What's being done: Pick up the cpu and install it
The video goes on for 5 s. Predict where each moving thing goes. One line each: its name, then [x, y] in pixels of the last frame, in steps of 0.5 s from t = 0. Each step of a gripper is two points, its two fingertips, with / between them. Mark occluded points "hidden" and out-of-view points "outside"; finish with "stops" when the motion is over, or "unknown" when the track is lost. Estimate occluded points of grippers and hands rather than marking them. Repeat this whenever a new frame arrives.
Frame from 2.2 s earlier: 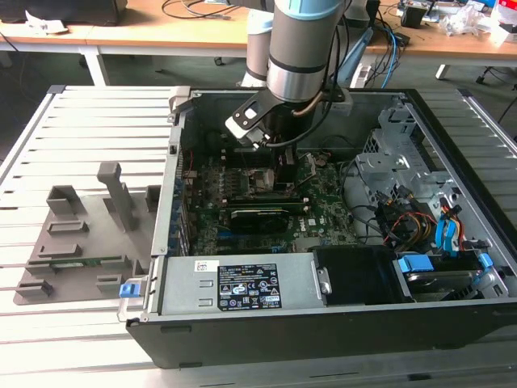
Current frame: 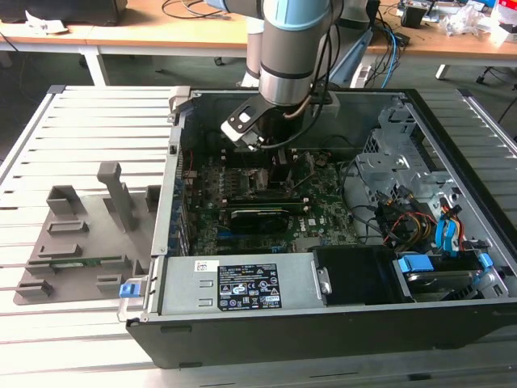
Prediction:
gripper: [272, 188]/[269, 172] [271, 189]/[268, 173] [270, 191]/[267, 175] [269, 191]/[266, 175] [269, 192]/[266, 176] [269, 192]/[266, 176] [270, 191]/[266, 172] [270, 181]/[267, 167] [269, 169]/[269, 169] [270, 163]/[270, 163] [271, 154]/[271, 153]

